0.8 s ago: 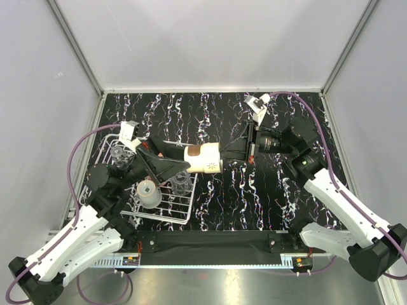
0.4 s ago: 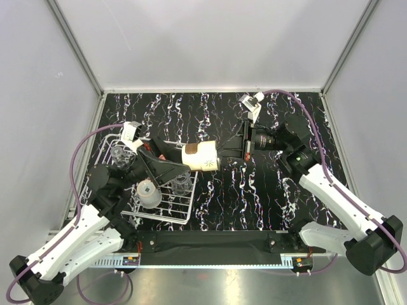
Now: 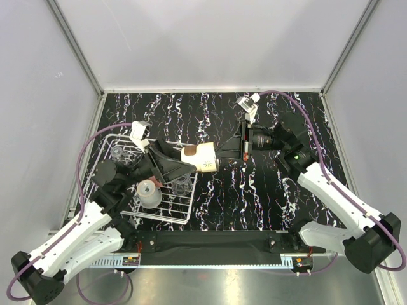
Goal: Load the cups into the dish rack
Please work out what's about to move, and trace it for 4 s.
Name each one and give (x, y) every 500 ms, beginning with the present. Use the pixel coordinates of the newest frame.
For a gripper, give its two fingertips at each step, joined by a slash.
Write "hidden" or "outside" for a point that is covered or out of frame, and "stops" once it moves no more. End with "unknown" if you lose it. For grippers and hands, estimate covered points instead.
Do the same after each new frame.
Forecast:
cream cup with brown patch: (200, 158) (198, 161) (182, 180) (170, 196) (171, 199) (173, 201) stops
robot's left gripper: (198, 159)/(195, 166) (191, 163)/(195, 167) (164, 188)/(177, 187) (158, 199)/(174, 197) (160, 200)/(176, 197) (163, 202)/(179, 200) (160, 203)/(182, 200) (166, 200)/(186, 196) (193, 188)/(204, 189)
robot's right gripper: (211, 156)/(211, 156) (214, 155)/(223, 152) (232, 161)/(250, 161) (235, 164)/(252, 164) (235, 167)/(253, 167) (236, 169)/(253, 169) (236, 169)/(253, 168) (238, 171)/(256, 172) (251, 182)/(269, 189)

